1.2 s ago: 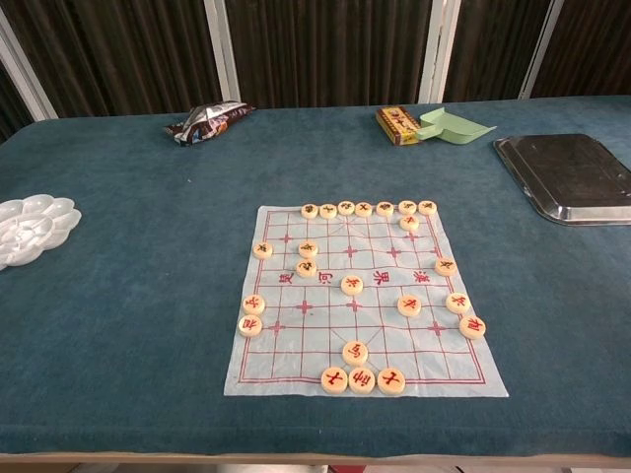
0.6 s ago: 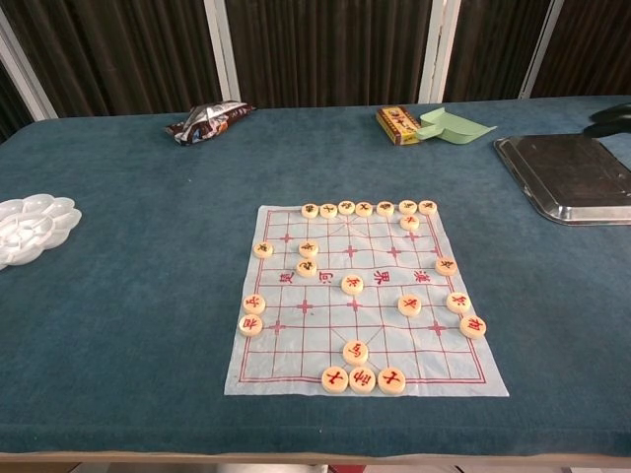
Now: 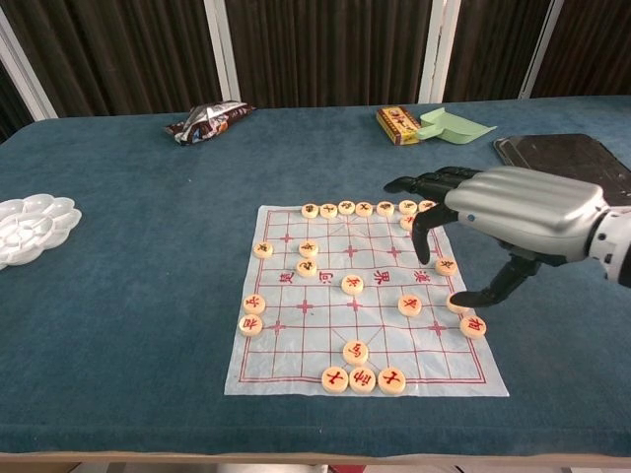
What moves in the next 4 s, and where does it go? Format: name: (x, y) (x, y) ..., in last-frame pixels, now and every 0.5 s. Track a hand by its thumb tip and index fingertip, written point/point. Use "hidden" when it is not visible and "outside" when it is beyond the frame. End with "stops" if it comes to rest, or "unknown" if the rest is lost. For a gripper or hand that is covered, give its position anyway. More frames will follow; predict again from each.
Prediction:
round wooden xiangqi piece with red character: (409, 305) (409, 305) (409, 305) (406, 305) (418, 302) (430, 300) stops
silver and black robot hand: (451, 300)/(425, 262) (430, 310)/(413, 282) (416, 317)/(403, 292) (411, 316)/(400, 293) (422, 313)/(411, 291) (435, 311)/(423, 289) (440, 310)/(423, 285) (449, 295)/(414, 256) outside

